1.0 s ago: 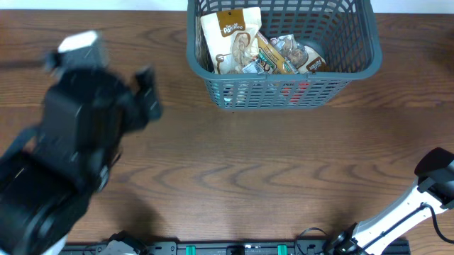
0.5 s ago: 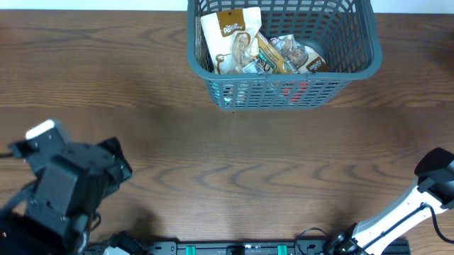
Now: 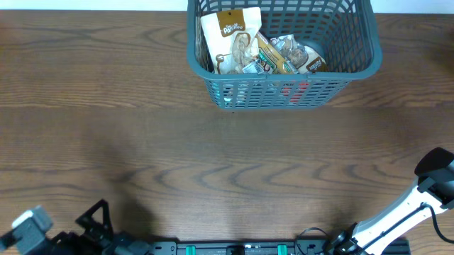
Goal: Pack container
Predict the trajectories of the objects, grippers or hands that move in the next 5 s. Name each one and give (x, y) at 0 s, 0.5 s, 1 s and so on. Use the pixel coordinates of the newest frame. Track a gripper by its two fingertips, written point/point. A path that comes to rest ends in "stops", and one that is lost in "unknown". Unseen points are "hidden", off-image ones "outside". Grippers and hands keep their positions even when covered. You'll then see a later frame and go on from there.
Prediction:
robot's left gripper: (67, 233)/(103, 209) (65, 239)/(99, 216) (65, 239)/(99, 216) (63, 238)/(93, 213) (37, 206)/(50, 172) (50, 198)/(64, 163) (80, 160)/(118, 144) (96, 160)/(135, 153) stops

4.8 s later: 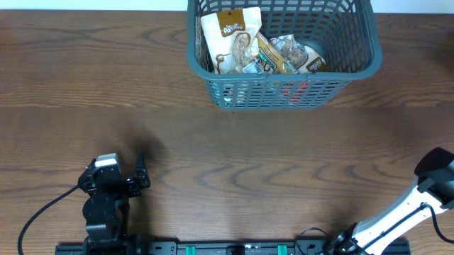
robot's right gripper: outside outside (432, 24)/outside (388, 70)/(432, 86) (338, 123)/(379, 127) (319, 139)/(358, 137) (316, 148)/(354, 146) (318, 146)/(358, 144) stops

